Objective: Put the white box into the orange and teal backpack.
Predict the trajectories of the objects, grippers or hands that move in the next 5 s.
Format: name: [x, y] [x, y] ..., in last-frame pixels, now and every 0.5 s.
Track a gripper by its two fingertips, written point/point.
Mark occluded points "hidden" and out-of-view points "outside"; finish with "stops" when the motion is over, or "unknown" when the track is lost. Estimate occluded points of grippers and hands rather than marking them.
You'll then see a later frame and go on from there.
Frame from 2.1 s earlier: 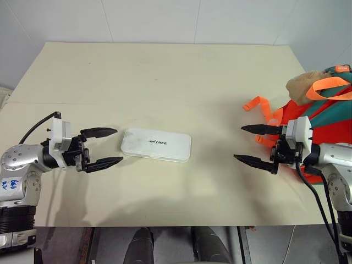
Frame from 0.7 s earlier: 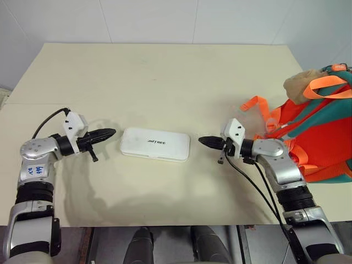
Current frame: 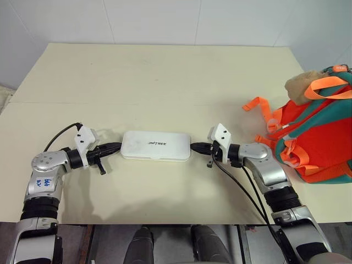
white box: [156, 146] [171, 155] [175, 158] [177, 158] [177, 158] [177, 158] [183, 161] [187, 164] [186, 165] stops
left gripper: [122, 144]/[122, 146] [135, 156]/[135, 158] [134, 155]/[137, 163] [129, 150]/[136, 161] [127, 142]/[133, 151] [139, 151]/[146, 156] [148, 153]/[154, 156] [153, 154]/[160, 156] [148, 154]/[154, 155] [144, 161]/[150, 163] [144, 168]/[149, 170]
right gripper: [190, 145]/[190, 147] [206, 152]/[206, 154] [215, 150]/[212, 159] [222, 144]/[215, 159] [225, 142]/[216, 153] [221, 152]/[210, 161] [216, 151]/[206, 161] [213, 151]/[202, 162] [216, 153]/[205, 164] [226, 156]/[215, 168] [232, 163]/[220, 174]

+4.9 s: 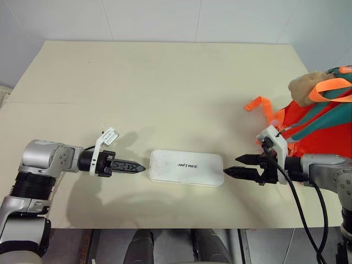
white box: [186, 168] [183, 167] [180, 165] [176, 164] [172, 161] [167, 155] [167, 155] [163, 154] [160, 150] [119, 122] [105, 128]
orange and teal backpack: [325, 127] [325, 127] [325, 127] [325, 127] [325, 127] [325, 127] [325, 127] [325, 127] [315, 122] [240, 97] [223, 136]
beige plush zipper charm: [304, 87] [304, 87] [304, 87] [304, 87] [304, 87] [315, 92] [310, 90] [310, 90] [296, 75] [196, 79] [190, 136]
left gripper: [141, 167]/[146, 169] [147, 167]/[153, 169] [152, 165]/[158, 168] [156, 163]/[163, 167] [158, 161]/[163, 161] [152, 156]/[157, 155] [153, 156]/[158, 156] [150, 155]/[155, 155] [147, 152]/[151, 151] [110, 131]/[113, 128] [97, 138]/[100, 135]
right gripper: [235, 159]/[223, 170] [226, 161]/[214, 173] [218, 159]/[207, 172] [211, 156]/[200, 169] [210, 155]/[198, 167] [272, 129]/[250, 136] [300, 137]/[282, 142] [287, 117]/[272, 121] [273, 104]/[261, 103] [191, 117]/[180, 120] [219, 178]/[211, 186]

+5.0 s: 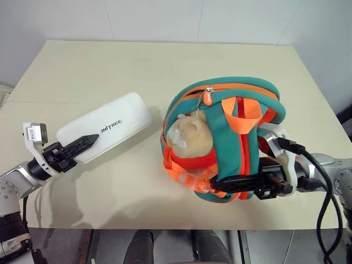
white box: [105, 128] [121, 97] [147, 88] [143, 104] [136, 122] [165, 120] [199, 120] hidden hidden hidden hidden
orange and teal backpack: [223, 136] [222, 135] [222, 137] [223, 139] [224, 135] [223, 133] [223, 132] [220, 130] [217, 131] [214, 131] [212, 130]
beige plush zipper charm: [190, 136] [190, 136] [189, 139] [187, 145] [184, 140] [181, 137] [179, 134] [175, 132] [173, 134] [172, 136] [168, 130]
left gripper: [97, 138]/[100, 135] [106, 118]/[109, 113] [126, 111]/[129, 106] [125, 115]/[129, 118] [122, 121]/[125, 130] [149, 118]/[150, 127] [183, 115]/[182, 124] [187, 111]/[185, 123] [176, 111]/[168, 134] [171, 116]/[159, 148] [165, 120]/[161, 144]
right gripper: [219, 178]/[211, 186] [218, 173]/[209, 180] [215, 173]/[207, 180] [213, 173]/[205, 180] [211, 171]/[204, 177] [207, 168]/[199, 174] [202, 166]/[194, 172] [198, 165]/[190, 170] [197, 165]/[188, 170] [195, 164]/[187, 170] [193, 164]/[185, 170]

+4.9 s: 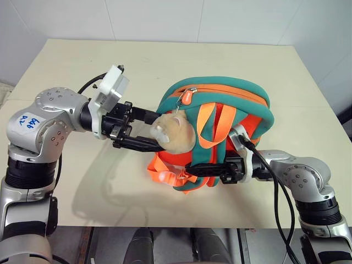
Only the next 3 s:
orange and teal backpack: [213, 130] [209, 130] [206, 128] [206, 128] [216, 111] [215, 128] [216, 126]
beige plush zipper charm: [173, 133] [147, 122] [136, 114] [141, 140] [143, 133] [145, 139] [146, 138]
left gripper: [172, 122]/[167, 147] [137, 112]/[138, 129] [134, 109]/[135, 119] [139, 136]/[140, 145] [143, 119]/[150, 144] [136, 128]/[142, 152] [129, 133]/[136, 157]
right gripper: [194, 164]/[185, 170] [193, 164]/[184, 169] [191, 163]/[183, 168] [193, 161]/[184, 166] [213, 129]/[195, 140] [225, 140]/[222, 165] [253, 134]/[245, 160]

